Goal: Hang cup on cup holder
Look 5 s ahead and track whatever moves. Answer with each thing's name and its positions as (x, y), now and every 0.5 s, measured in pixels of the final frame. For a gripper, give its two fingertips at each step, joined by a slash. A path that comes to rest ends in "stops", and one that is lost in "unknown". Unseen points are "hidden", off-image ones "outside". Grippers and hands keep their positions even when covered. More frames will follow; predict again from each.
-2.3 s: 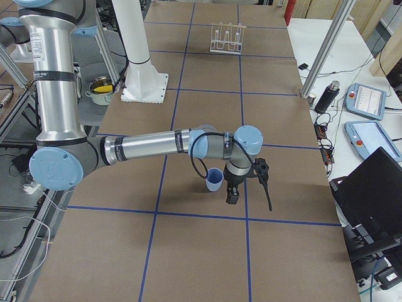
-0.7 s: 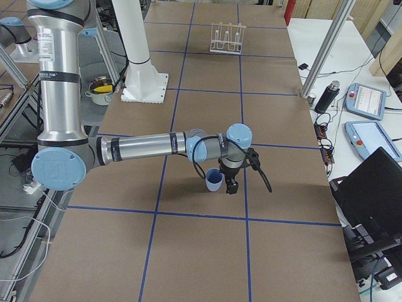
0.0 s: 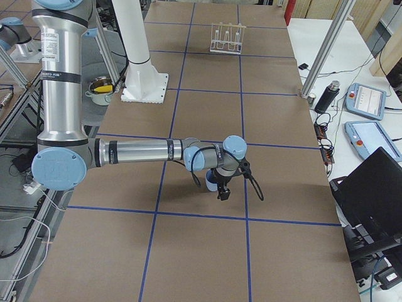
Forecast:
light blue cup: (214, 179) (214, 179) (214, 176) hidden hidden hidden hidden (204, 42) (203, 40) (199, 32) (197, 28)
robot's left gripper: outside outside outside outside outside/(222, 1) (226, 3)/(225, 5) (225, 11)/(224, 9) (223, 16)/(223, 10) (212, 23)/(212, 12) (210, 21)/(211, 8) (205, 24)/(205, 10)
robot's right gripper: (213, 179)/(219, 197) (212, 184)/(216, 196) (216, 183)/(216, 184) (222, 157)/(222, 158) (238, 112)/(238, 113) (234, 87)/(235, 87) (221, 69)/(221, 70) (209, 56)/(209, 57) (202, 46)/(203, 47) (200, 41)/(200, 41) (196, 38)/(197, 38)

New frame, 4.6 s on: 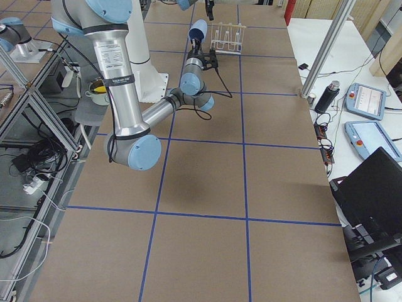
light blue cup: (198, 31) (196, 28) (195, 25) (194, 24) (193, 24) (193, 25) (192, 25) (192, 25) (192, 26) (196, 25) (205, 22)
robot's left gripper: (210, 21)/(210, 8) (204, 24)/(204, 11) (200, 26)/(200, 13) (197, 26)/(197, 12) (194, 28)/(194, 14) (193, 27)/(193, 14) (193, 26)/(193, 15) (193, 26)/(194, 16) (193, 27)/(193, 16) (193, 27)/(194, 16) (198, 23)/(199, 14)
robot's right gripper: (199, 40)/(200, 41) (196, 37)/(196, 38) (196, 34)/(196, 35) (195, 33)/(195, 34) (195, 33)/(195, 34) (194, 34)/(195, 34) (194, 34)/(194, 34) (193, 33)/(194, 34) (193, 31)/(194, 36) (192, 27)/(196, 41) (195, 39)/(199, 54)

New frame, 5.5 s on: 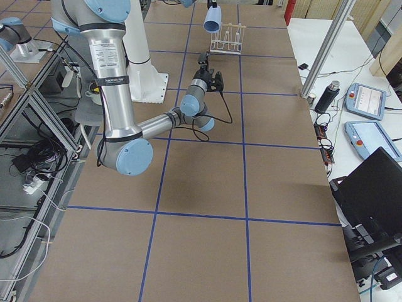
light blue cup: (213, 20) (230, 21) (235, 22) (240, 23) (242, 21) (243, 20) (243, 20) (243, 21) (243, 23) (241, 26) (238, 31)
robot's left gripper: (212, 19)/(213, 10) (228, 19)/(229, 14) (236, 17)/(236, 16) (239, 18)/(238, 20) (240, 16)/(239, 20) (242, 13)/(240, 18) (243, 14)/(242, 20) (243, 16)/(241, 22) (242, 17)/(240, 23) (241, 19)/(239, 25) (240, 22)/(238, 28)
robot's right gripper: (210, 53)/(213, 69) (245, 75)/(249, 94) (270, 109)/(277, 127) (270, 144)/(278, 161) (256, 163)/(264, 180) (245, 173)/(251, 191) stops

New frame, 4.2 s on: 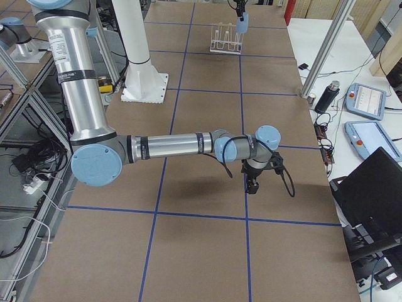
light blue cup: (242, 23) (240, 28) (238, 32) (236, 37) (237, 40) stops
robot's left gripper: (241, 18)/(240, 24) (241, 20)/(239, 26) (239, 23)/(237, 29) (236, 25)/(234, 31) (236, 21)/(233, 28) (237, 8)/(234, 15) outside/(228, 1) outside/(228, 1) outside/(224, 4) stops
robot's right gripper: (243, 173)/(247, 191) (243, 172)/(247, 191) (243, 172)/(247, 190) (243, 172)/(248, 190) (244, 172)/(249, 190) (240, 179)/(245, 198) (238, 185)/(241, 206) (239, 189)/(240, 211) (239, 190)/(239, 212) stops

